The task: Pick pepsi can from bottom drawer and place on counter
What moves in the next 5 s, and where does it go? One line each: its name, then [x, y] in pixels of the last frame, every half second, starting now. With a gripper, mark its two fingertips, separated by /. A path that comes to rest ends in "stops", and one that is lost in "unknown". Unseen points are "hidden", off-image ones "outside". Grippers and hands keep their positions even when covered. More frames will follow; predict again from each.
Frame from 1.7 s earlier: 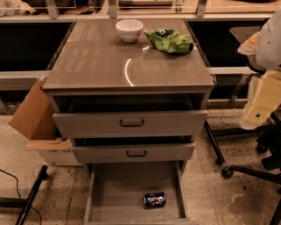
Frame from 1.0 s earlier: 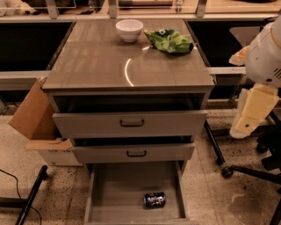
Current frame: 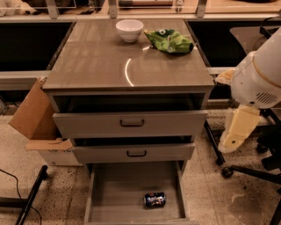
robot gripper: [216, 80]/[224, 150] [208, 91]/[217, 157] [199, 102]/[210, 165] [193, 111]/[206, 170] [192, 118]/[205, 175] [191, 126]/[205, 181] [188, 131]/[202, 184] [185, 136]/[199, 187] [181, 145]/[197, 193] [178, 154]/[194, 200] [175, 157]/[191, 202]

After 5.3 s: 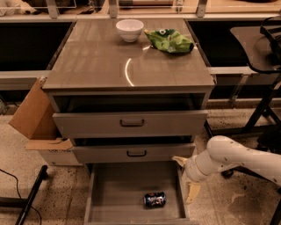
robot gripper: [173, 158]/[188, 203] [167, 162]/[180, 205] [163, 164]/[177, 206] [162, 167]/[177, 208] [160, 171]/[174, 210] [159, 174]/[171, 212] [159, 178]/[169, 214] [158, 179]/[167, 214] [156, 179]/[163, 214] [154, 187]/[158, 209] [154, 190]/[156, 205]

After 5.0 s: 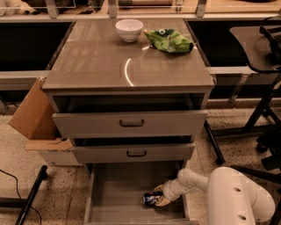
blue pepsi can: [154, 199] [155, 197] [159, 189] [164, 179] [169, 174] [173, 171] [178, 168] [185, 159] [185, 149] [185, 137] [183, 125]
robot gripper: [154, 190]/[156, 205] [155, 188]/[158, 203] [159, 181]/[163, 196] [163, 171]/[168, 187] [167, 165]/[174, 181] [171, 161]/[178, 178] [175, 158]/[183, 175] [183, 147]/[192, 167] [183, 137]/[192, 157] [182, 125]/[192, 146] [180, 113]/[189, 134]

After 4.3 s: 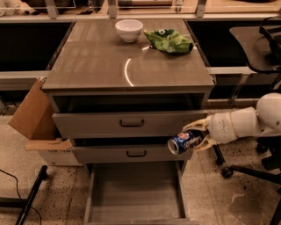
blue pepsi can: [186, 142] [184, 129] [181, 117] [177, 103] [169, 91] [161, 81] [147, 66] [132, 58] [123, 51] [122, 51] [123, 53]
robot gripper: [183, 130]/[192, 150] [180, 117]/[190, 138] [178, 105]/[188, 127] [174, 90]/[183, 114] [167, 78]/[175, 103] [160, 67]/[166, 93] [146, 52]/[152, 78] [133, 46]/[135, 70] [126, 41]/[125, 62] [125, 41]/[122, 61] [126, 43]/[123, 61]

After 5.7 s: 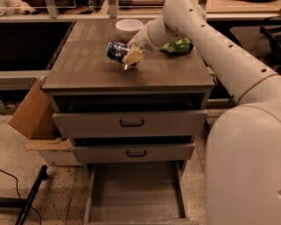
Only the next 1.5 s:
robot gripper: [127, 44]/[123, 61] [130, 40]/[124, 62] [138, 31]/[125, 71] [145, 23]/[130, 70]

